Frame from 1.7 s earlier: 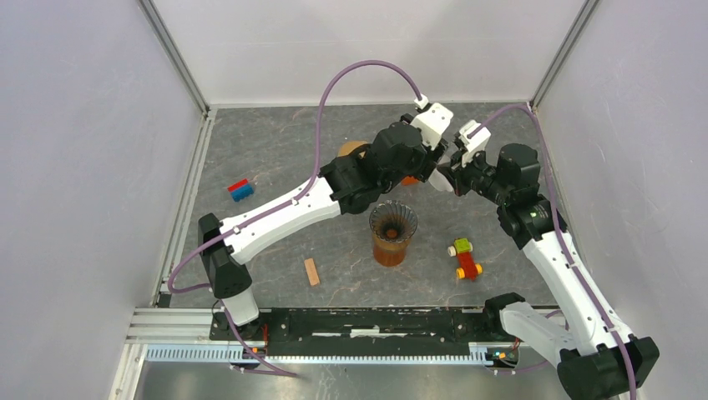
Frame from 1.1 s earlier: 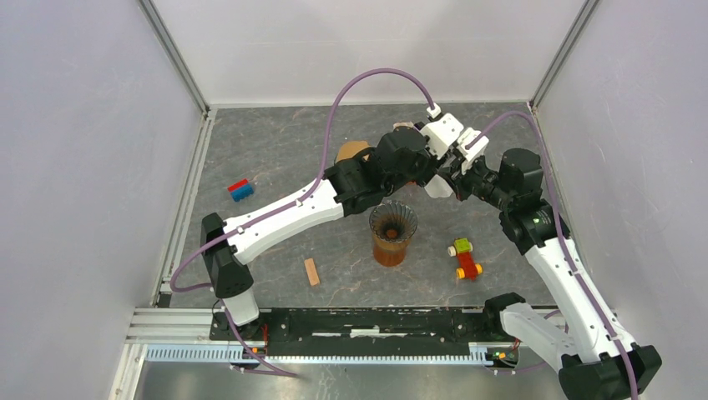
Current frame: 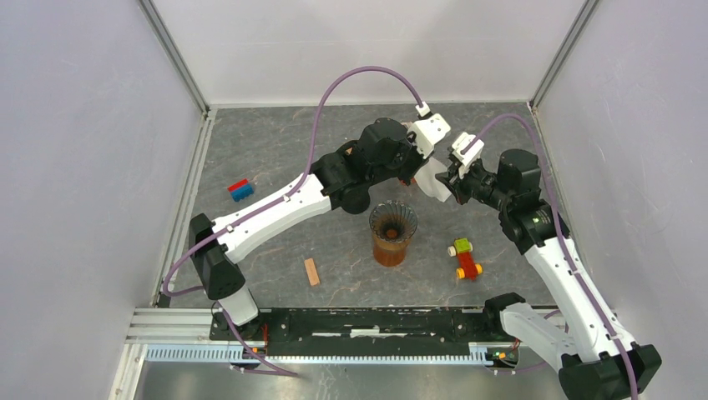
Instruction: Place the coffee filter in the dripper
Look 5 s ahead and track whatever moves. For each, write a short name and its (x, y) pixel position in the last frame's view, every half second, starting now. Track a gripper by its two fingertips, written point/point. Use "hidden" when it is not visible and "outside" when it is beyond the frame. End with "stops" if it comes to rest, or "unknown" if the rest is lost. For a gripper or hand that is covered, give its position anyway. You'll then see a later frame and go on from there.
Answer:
white paper coffee filter: (433, 180) (437, 182) (429, 184) (435, 179) (441, 177) (447, 177) (446, 177) (444, 178) stops
robot's left gripper: (425, 156)/(428, 160) (421, 152)/(434, 169) (391, 146)/(400, 173) (405, 151)/(416, 177) (421, 149)/(440, 167) (423, 142)/(443, 159) (430, 152)/(445, 166) (430, 155)/(440, 163) (432, 156)/(436, 160) (431, 155)/(431, 155) (430, 153)/(430, 153)

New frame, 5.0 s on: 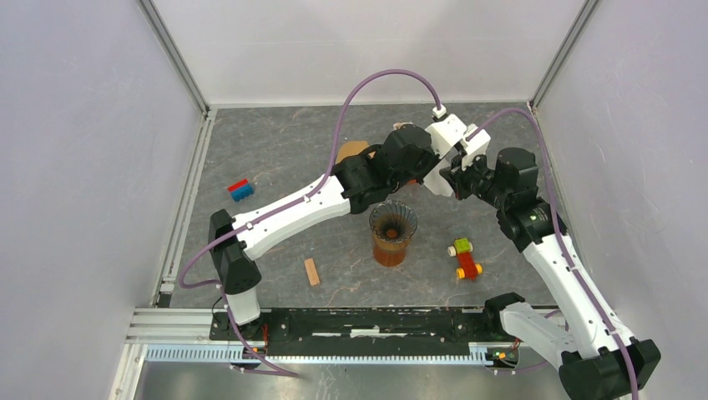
white paper coffee filter: (438, 178) (438, 177) (438, 176) (439, 175) (442, 173) (444, 170) (444, 167) (445, 162) (444, 164) (442, 168) (441, 171)
robot's left gripper: (429, 153)/(429, 153) (422, 146)/(437, 161) (429, 151)/(434, 157) (423, 146)/(428, 151) (412, 140)/(434, 156) (421, 150)/(439, 158) (432, 153)/(432, 153) (428, 152)/(428, 152) (424, 150)/(425, 150) (421, 146)/(440, 154) (413, 143)/(439, 163)
robot's right gripper: (441, 170)/(441, 170) (441, 167)/(441, 167) (441, 167)/(441, 167) (443, 165)/(443, 165) (446, 161)/(446, 161) (448, 157)/(448, 157) (451, 154)/(451, 154) (452, 155)/(452, 155) (452, 156)/(452, 156) (449, 159)/(449, 159) (448, 160)/(448, 160)

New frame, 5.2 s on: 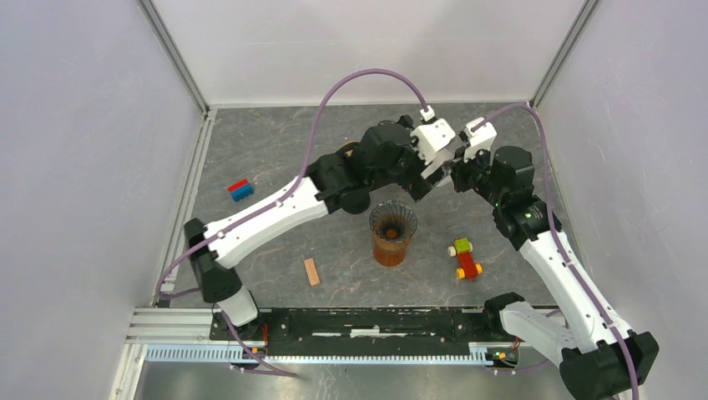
white paper coffee filter: (440, 172) (421, 190) (409, 202) (402, 212) (396, 221) stops
robot's left gripper: (413, 147)/(436, 178) (354, 146)/(366, 184) (347, 154)/(357, 191) (344, 154)/(354, 191) (340, 155)/(351, 190) (330, 142)/(344, 177) (330, 140)/(345, 175) (317, 130)/(336, 164) (318, 134)/(337, 167) (320, 139)/(338, 172) (321, 139)/(339, 173)
robot's right gripper: (445, 162)/(445, 162) (429, 168)/(429, 168) (415, 202)/(415, 202) (407, 214)/(407, 214) (405, 212)/(405, 212) (402, 216)/(402, 209) (400, 216)/(400, 196) (394, 219)/(395, 199) (395, 224)/(396, 205) (394, 225)/(395, 206) (392, 220)/(394, 199)

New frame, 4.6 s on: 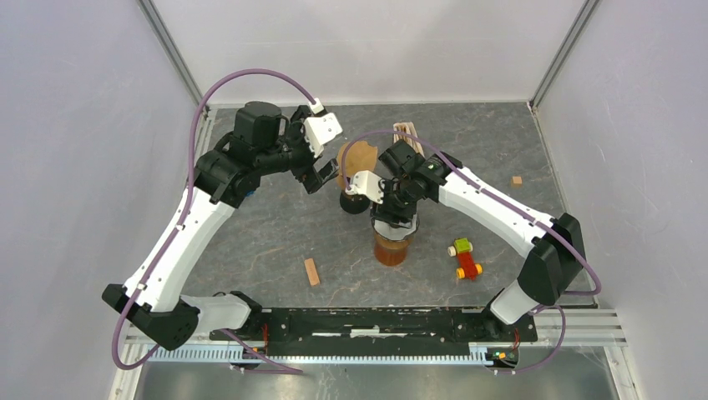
robot's left gripper: (320, 139)/(338, 172) (321, 139)/(339, 173) (322, 140)/(339, 173) (322, 140)/(339, 173) (322, 141)/(339, 174) (322, 142)/(339, 175) (323, 143)/(340, 176) (336, 156)/(349, 189) (347, 169)/(357, 200) (318, 139)/(345, 161) (304, 126)/(333, 139)
robot's right gripper: (394, 225)/(395, 206) (391, 219)/(394, 198) (392, 220)/(394, 198) (390, 219)/(392, 197) (393, 231)/(395, 210) (392, 230)/(395, 209) (391, 224)/(395, 200) (391, 218)/(396, 193) (403, 206)/(409, 179) (435, 167)/(459, 140) (435, 150)/(463, 127)

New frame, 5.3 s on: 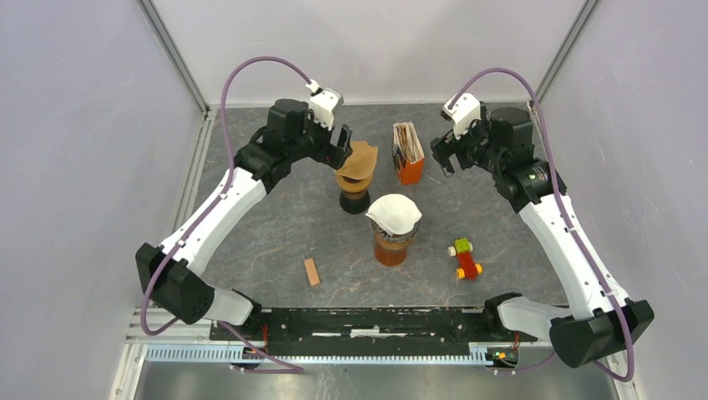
robot's left gripper: (324, 135)/(351, 150) (331, 135)/(355, 151) (330, 139)/(352, 155) (332, 145)/(353, 161) (334, 148)/(354, 164) (336, 151)/(356, 168) (335, 147)/(357, 166) (334, 145)/(357, 164) (332, 141)/(355, 161) (304, 118)/(334, 137) (259, 125)/(293, 132)
robot's right gripper: (435, 153)/(462, 130) (435, 162)/(462, 139) (436, 169)/(461, 146) (437, 170)/(463, 147) (438, 170)/(464, 148) (438, 172)/(464, 150) (438, 172)/(464, 150) (438, 172)/(464, 150) (438, 171)/(464, 150) (441, 164)/(467, 141) (450, 147)/(480, 124)

